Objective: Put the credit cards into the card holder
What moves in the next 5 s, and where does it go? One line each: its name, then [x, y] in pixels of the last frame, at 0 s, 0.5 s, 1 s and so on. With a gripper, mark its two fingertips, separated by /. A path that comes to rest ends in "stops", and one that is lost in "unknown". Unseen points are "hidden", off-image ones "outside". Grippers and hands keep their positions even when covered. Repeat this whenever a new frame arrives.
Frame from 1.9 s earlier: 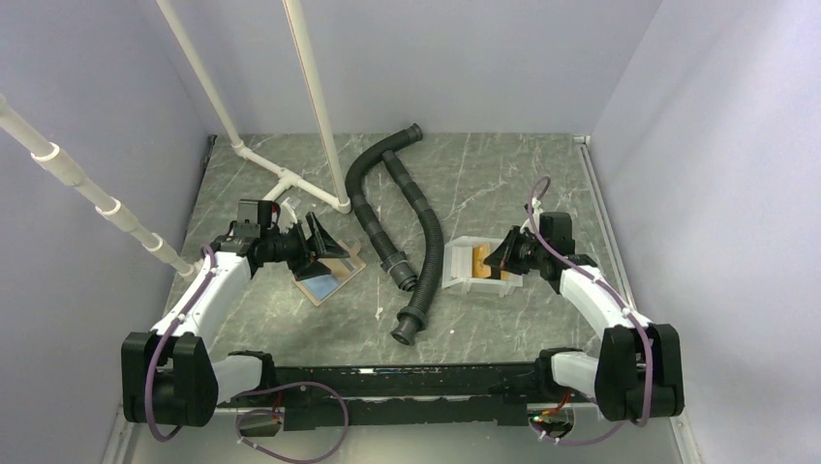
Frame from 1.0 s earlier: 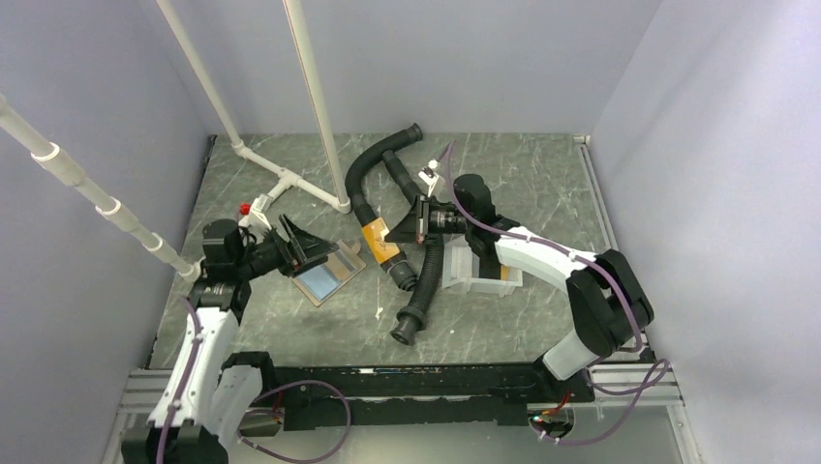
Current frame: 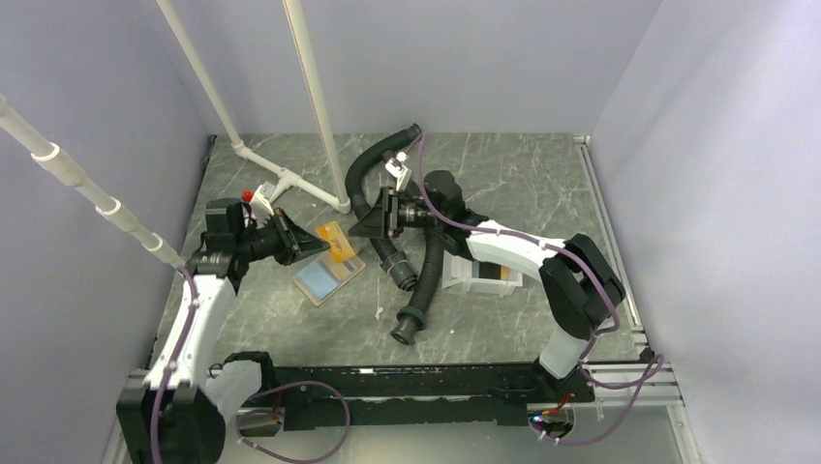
orange credit card: [336, 241] [329, 266] stops
robot's left gripper: [328, 244]/[328, 244] [315, 268]/[315, 268] [316, 268]/[316, 268] [316, 269]/[316, 269] stops
robot's right gripper: [348, 233]/[353, 232] [344, 261]/[345, 261] stops

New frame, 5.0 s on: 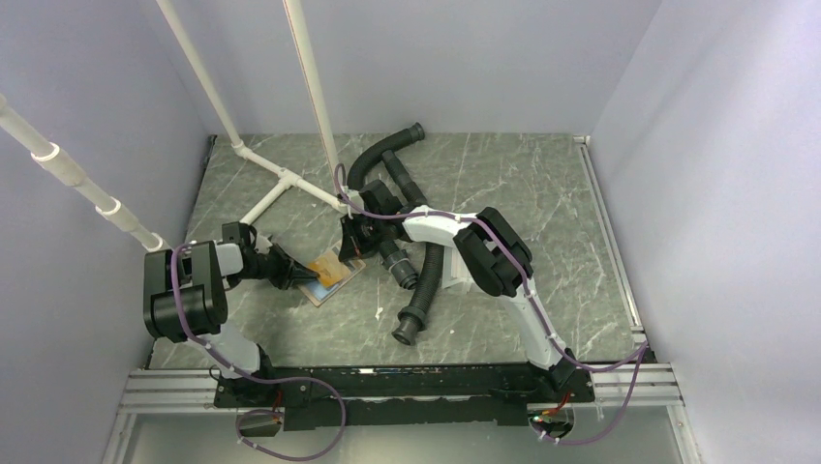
tan card holder with blue lining: [328, 273] [328, 273] [326, 270] [325, 268] [325, 267] [324, 270] [323, 270] [322, 268] [321, 267] [323, 264] [313, 267]
robot's left gripper: [317, 275]/[317, 275] [318, 273]/[318, 273] [327, 264]/[327, 264] [329, 262]/[330, 261] [329, 261]/[333, 259] [312, 260]/[326, 250] [316, 261]/[326, 251] [321, 256]/[333, 246] [281, 292]/[300, 263] [295, 278]/[308, 252] [298, 261]/[310, 236]

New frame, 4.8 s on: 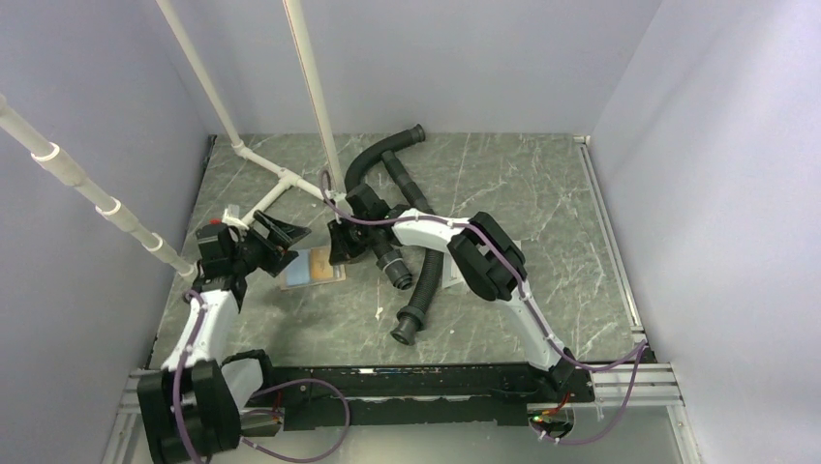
robot's left gripper: [297, 252]/[308, 230] [274, 262]/[293, 235] [278, 272]/[296, 246] [288, 258]/[305, 236] [321, 257]/[336, 235] [323, 259]/[331, 246] [318, 261]/[318, 261] stops
robot's right gripper: [331, 264]/[333, 262] [340, 266]/[346, 263] [339, 265]/[343, 263] [339, 264]/[342, 262] [353, 260]/[365, 256] [360, 235]/[369, 234] [346, 236]/[352, 234] [346, 244]/[352, 242] [347, 245]/[352, 243] [350, 249]/[352, 248] [346, 251]/[346, 251]

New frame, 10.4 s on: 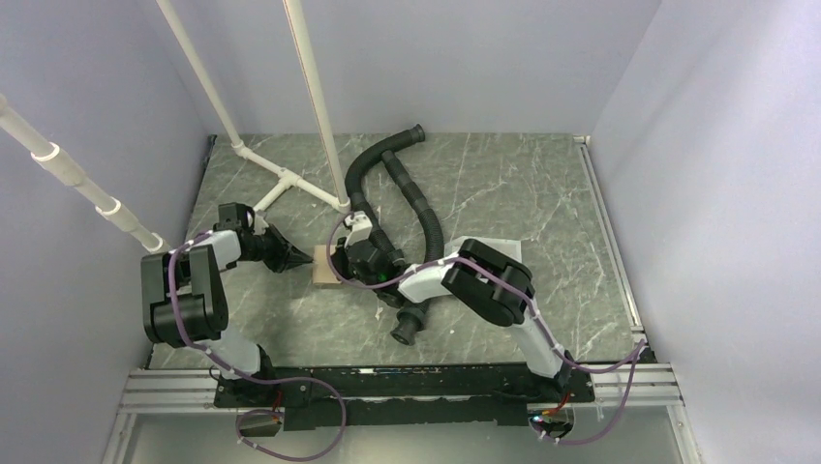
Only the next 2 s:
robot's left gripper: [311, 259]/[311, 259] [303, 250]/[303, 250] [296, 235]/[298, 233] [292, 209]/[308, 194] [314, 147]/[334, 151]
robot's right gripper: [334, 264]/[335, 264] [335, 266]/[335, 266] [339, 260]/[341, 259] [367, 179]/[392, 169] [526, 154]/[573, 142]

